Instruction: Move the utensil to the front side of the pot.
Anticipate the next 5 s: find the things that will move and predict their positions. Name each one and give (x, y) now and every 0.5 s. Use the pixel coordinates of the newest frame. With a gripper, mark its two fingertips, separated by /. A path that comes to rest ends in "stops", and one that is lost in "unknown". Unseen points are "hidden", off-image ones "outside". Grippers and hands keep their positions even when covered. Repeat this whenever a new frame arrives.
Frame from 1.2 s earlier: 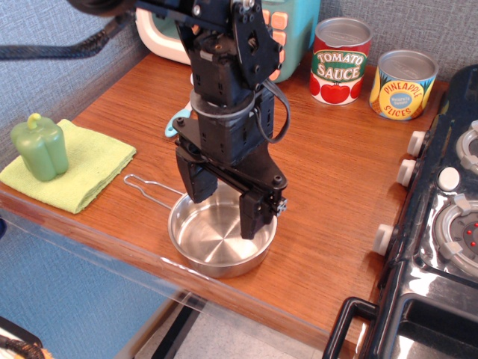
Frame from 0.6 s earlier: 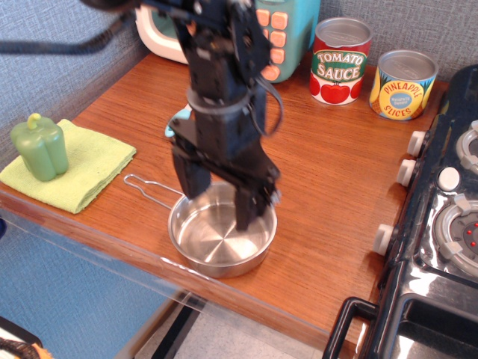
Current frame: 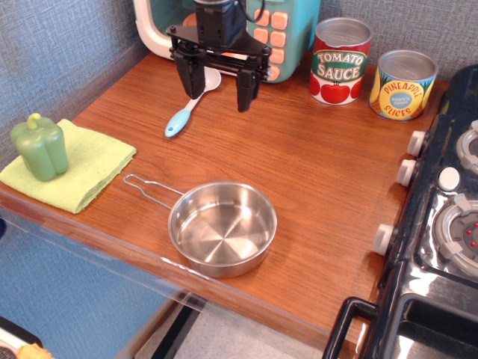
white spoon with blue handle: (193, 101) (193, 101) (193, 101) (193, 102) (191, 102) (186, 87) (259, 82) (325, 128) (341, 163) (326, 159) (322, 160)
black robot gripper: (195, 97)/(243, 110) (169, 106)/(214, 116) (151, 118)/(194, 128) (152, 125)/(189, 134) (159, 128)/(185, 135) (159, 116)/(180, 120) (225, 118)/(247, 125) (289, 167)/(313, 175) (309, 202)/(333, 210) (297, 194)/(331, 207) (292, 163)/(342, 181)

